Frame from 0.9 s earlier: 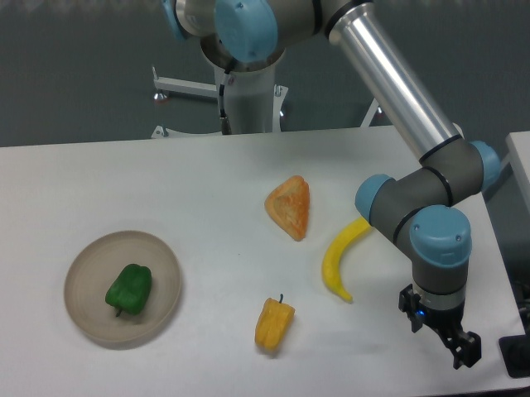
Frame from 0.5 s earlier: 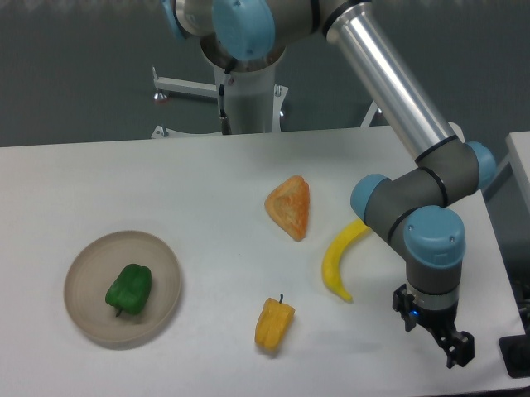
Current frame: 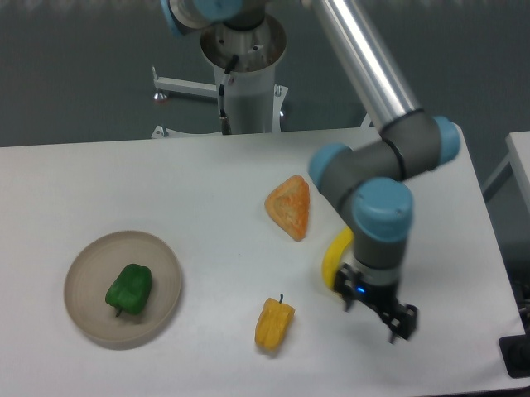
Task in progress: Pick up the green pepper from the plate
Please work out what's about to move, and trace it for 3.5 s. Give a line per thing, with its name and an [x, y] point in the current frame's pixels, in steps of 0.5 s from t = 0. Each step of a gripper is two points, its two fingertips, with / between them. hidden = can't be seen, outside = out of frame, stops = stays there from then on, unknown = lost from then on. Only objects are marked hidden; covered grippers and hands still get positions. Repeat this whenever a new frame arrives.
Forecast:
green pepper: [129, 289] [129, 289] [129, 289] [129, 289] [138, 291] [158, 294] [177, 297] [280, 294]
gripper: [394, 338]/[353, 309] [277, 289]/[231, 274] [189, 281]/[143, 269] [158, 279]/[115, 265] [153, 285]/[112, 270] [137, 283]/[123, 278] [182, 287]/[169, 281] [310, 286]/[297, 280]

